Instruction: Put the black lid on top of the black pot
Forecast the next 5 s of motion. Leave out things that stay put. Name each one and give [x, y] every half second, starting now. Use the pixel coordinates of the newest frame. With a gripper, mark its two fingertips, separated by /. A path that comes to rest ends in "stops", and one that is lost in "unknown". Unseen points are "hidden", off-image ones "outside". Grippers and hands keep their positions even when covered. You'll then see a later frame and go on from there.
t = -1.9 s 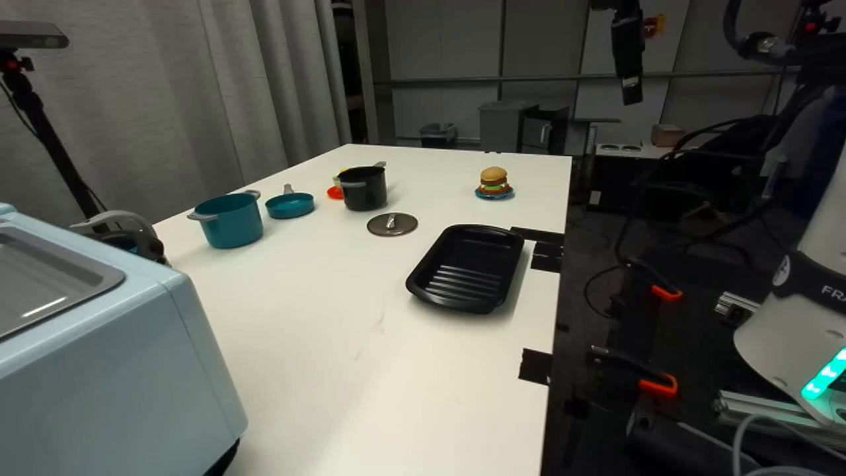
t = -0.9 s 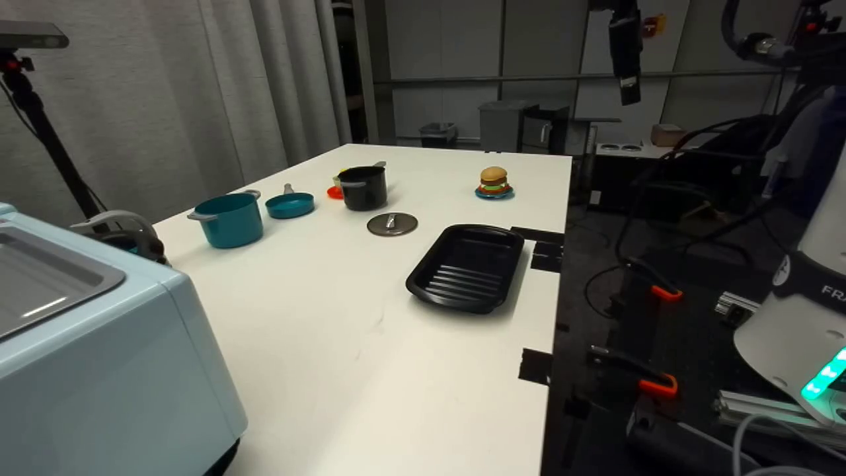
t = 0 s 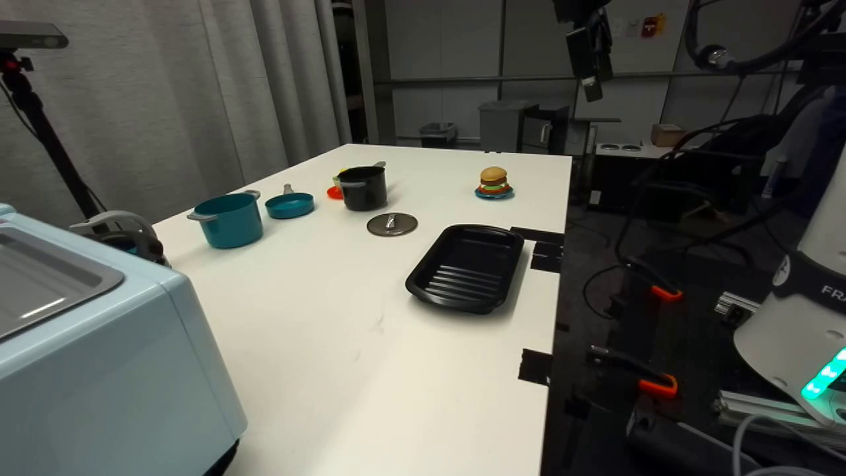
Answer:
gripper: [605, 80]/[595, 99] [598, 83]/[586, 101] [543, 92]/[518, 106] [488, 118]/[454, 129] [450, 139]/[410, 148] [449, 139]/[408, 148] [443, 149]/[403, 158] [420, 168]/[381, 176] [403, 194]/[364, 202] [402, 211]/[364, 221] [397, 216]/[373, 222]

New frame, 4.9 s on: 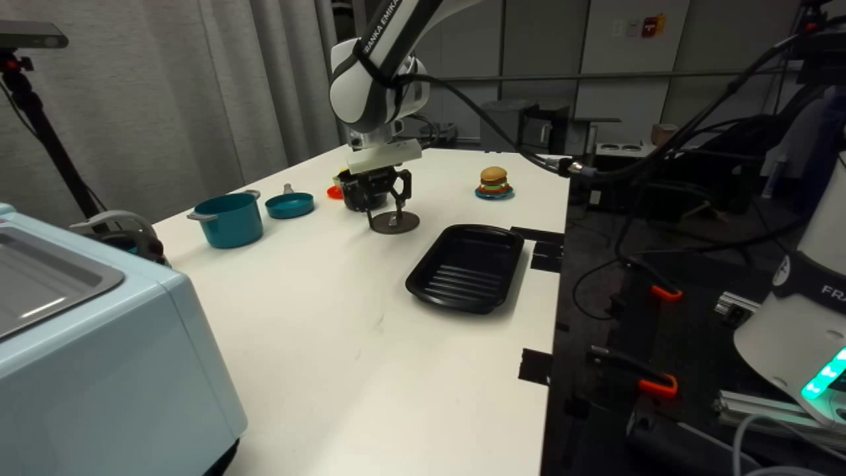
black pot lid: [394, 222] [387, 221] [385, 212] [384, 187] [376, 179] [367, 170] [361, 165] [362, 164] [357, 163] [359, 167] [360, 169]
gripper: [398, 216]/[372, 223] [389, 215]/[383, 217] [388, 210]/[382, 212] [390, 177]/[384, 179] [385, 154]/[379, 155] [371, 156]/[365, 157] [365, 161]/[360, 162] [366, 160]/[360, 161] [361, 159]/[356, 160] [368, 160]/[350, 161] [379, 150]/[344, 152]

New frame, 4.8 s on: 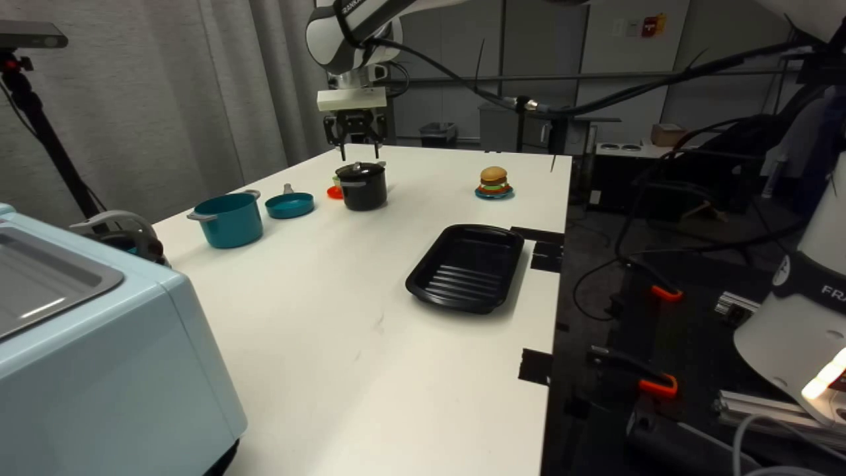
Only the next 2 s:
gripper: [376, 156]/[346, 158] [382, 142]/[347, 144] [398, 130]/[362, 132] [412, 124]/[375, 126] [412, 124]/[375, 126]

